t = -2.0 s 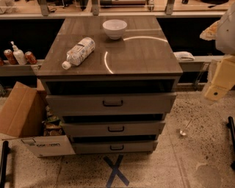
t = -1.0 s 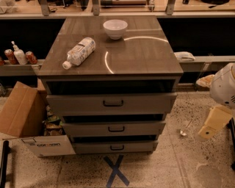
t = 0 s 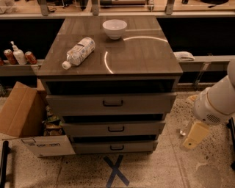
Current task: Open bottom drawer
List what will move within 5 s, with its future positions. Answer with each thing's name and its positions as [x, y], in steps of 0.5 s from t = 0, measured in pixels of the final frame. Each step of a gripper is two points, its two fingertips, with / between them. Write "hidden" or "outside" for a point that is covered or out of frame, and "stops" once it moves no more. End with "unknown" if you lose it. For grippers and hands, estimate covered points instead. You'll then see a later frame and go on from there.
robot gripper: [188, 99]/[185, 149] [182, 105]/[181, 153] [176, 111]/[177, 158] [171, 119]/[175, 163] [169, 129]/[178, 169] [167, 131]/[177, 170] [163, 134]/[173, 172] [155, 139]/[164, 173] [152, 142]/[162, 173] [151, 141]/[160, 172] [150, 140]/[158, 169]

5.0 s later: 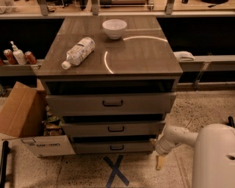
grey drawer with black handle: [115, 144] [115, 144] [115, 144] [115, 145] [115, 149] [115, 155] [115, 158] stops
robot gripper: [150, 140]/[158, 169] [147, 137]/[154, 165] [144, 136]/[151, 163] [143, 141]/[147, 158] [144, 148]/[145, 153] [145, 156]/[146, 160] [145, 159]/[146, 163] [144, 156]/[146, 166] [143, 155]/[147, 170] [143, 155]/[148, 175] [143, 155]/[149, 180]

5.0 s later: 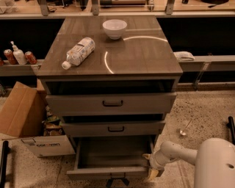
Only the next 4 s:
grey drawer with black handle: [115, 159] [115, 159] [115, 160] [115, 162] [115, 163] [115, 163] stops
robot gripper: [143, 155]/[149, 180] [143, 162]/[146, 176] [144, 167]/[145, 176] [144, 170]/[146, 180] [145, 171]/[146, 181] [145, 172]/[146, 182] [146, 174]/[150, 187] [149, 167]/[155, 187] [151, 159]/[160, 187]

